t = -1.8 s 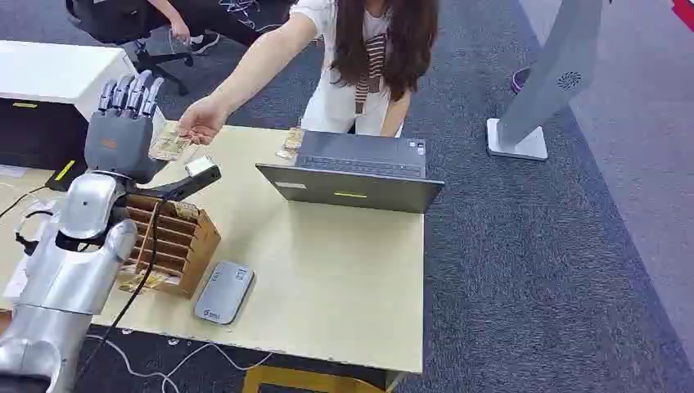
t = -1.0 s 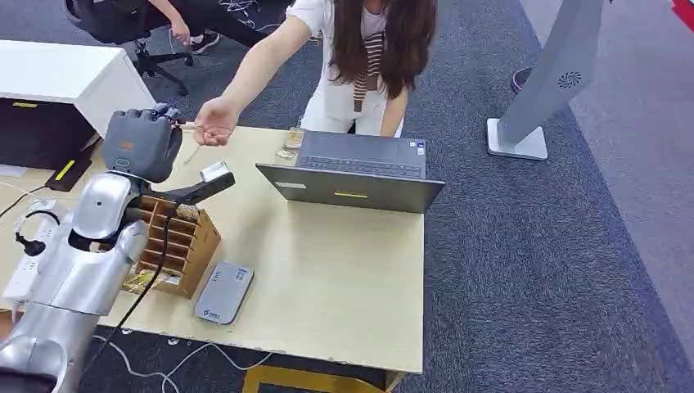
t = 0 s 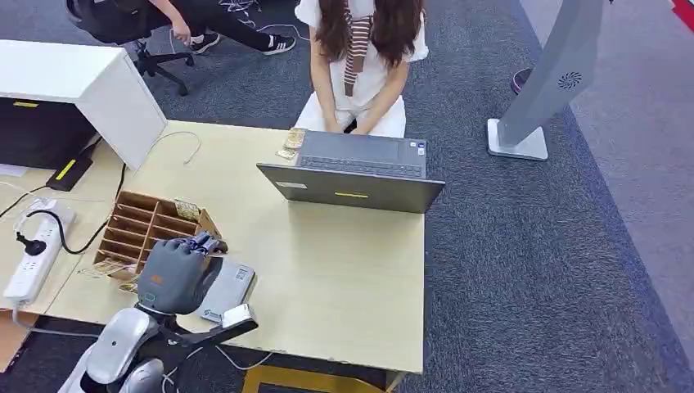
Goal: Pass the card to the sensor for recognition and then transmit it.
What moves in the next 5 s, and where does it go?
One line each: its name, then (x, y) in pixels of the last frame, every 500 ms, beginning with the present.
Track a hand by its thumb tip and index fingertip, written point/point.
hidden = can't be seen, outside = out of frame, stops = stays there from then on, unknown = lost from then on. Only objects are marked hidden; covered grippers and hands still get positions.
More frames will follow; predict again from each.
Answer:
gold patterned card: (206, 251) (209, 267) (205, 276) (202, 282) (206, 279) (216, 273) (215, 277) (213, 280) (215, 278) (218, 276) (211, 243)
gray five-fingered robot hand: (219, 258)/(222, 246) (216, 269)/(219, 259) (209, 278)/(212, 268) (204, 285)/(207, 274) (209, 282)/(211, 271) (218, 276)/(221, 266) (217, 280)/(221, 269) (214, 282)/(218, 271) (216, 282)/(220, 270) (219, 279)/(222, 268) (220, 247)/(224, 236)
human hand on the right: (350, 134)/(351, 141) (351, 134)/(352, 141) (351, 134)/(352, 141) (351, 134)/(352, 141) (351, 134)/(352, 141) (351, 134)/(352, 141) (351, 134)/(352, 141) (351, 134)/(352, 141) (351, 134)/(352, 141) (351, 134)/(352, 141) (326, 112)/(323, 122)

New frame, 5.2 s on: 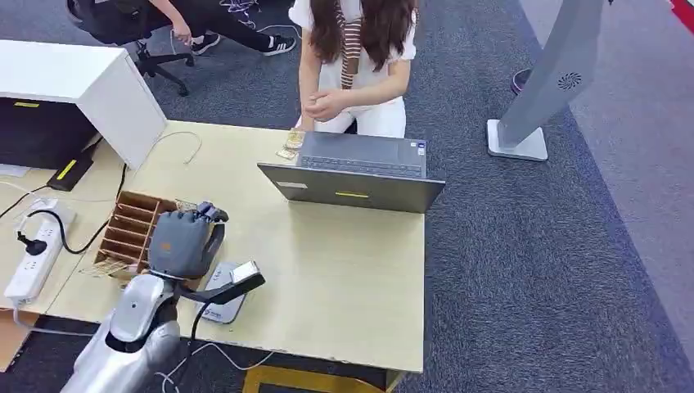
gold patterned card: (206, 221) (186, 139) (188, 132) (202, 127) (234, 125) (267, 122) (288, 126) (292, 137) stops
gray five-fingered robot hand: (220, 226)/(224, 216) (192, 142)/(195, 132) (180, 135)/(182, 125) (179, 143)/(179, 126) (193, 175)/(190, 140) (207, 208)/(201, 154) (217, 261)/(213, 198) (215, 312)/(214, 254) (200, 312)/(193, 256) (177, 310)/(167, 253) (154, 307)/(141, 250)
human hand on the right: (310, 98)/(305, 110) (275, 84)/(267, 114) (223, 109)/(213, 134) (205, 122)/(195, 143) (238, 118)/(233, 134) (271, 113)/(271, 125) (292, 114)/(295, 122) (296, 119)/(297, 127) (299, 119)/(297, 127) outside outside

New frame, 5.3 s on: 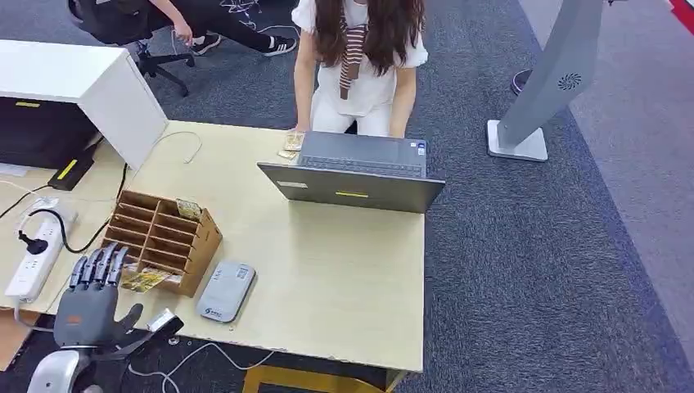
gold patterned card: (143, 280) (143, 280) (143, 280) (150, 275) (156, 267) (175, 239) (192, 167) (203, 122) (220, 114) (239, 110) (274, 116)
gray five-fingered robot hand: (140, 306)/(125, 249) (140, 302)/(127, 247) (141, 297)/(129, 245) (137, 280)/(139, 270) (141, 270)/(143, 260) (163, 241)/(163, 231) (181, 167)/(181, 157) (193, 119)/(193, 109) (203, 131)/(197, 101) (212, 161)/(196, 99) (149, 234)/(91, 165)
human hand on the right: outside outside outside outside outside outside (304, 76)/(286, 86) (257, 97)/(244, 114) (236, 113)/(227, 128) (253, 114)/(247, 119) (284, 112)/(284, 119)

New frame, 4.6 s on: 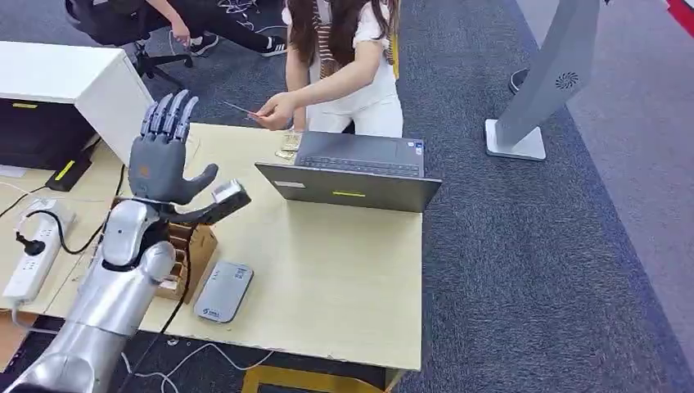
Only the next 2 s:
gold patterned card: (243, 110) (282, 118) (292, 133) (293, 139) (293, 140)
gray five-fingered robot hand: (214, 167)/(195, 99) (133, 250)/(65, 181) outside outside outside
human hand on the right: (256, 114)/(250, 117) (291, 111)/(293, 120) (298, 120)/(302, 127) (338, 101)/(338, 114) (373, 134)/(380, 145)

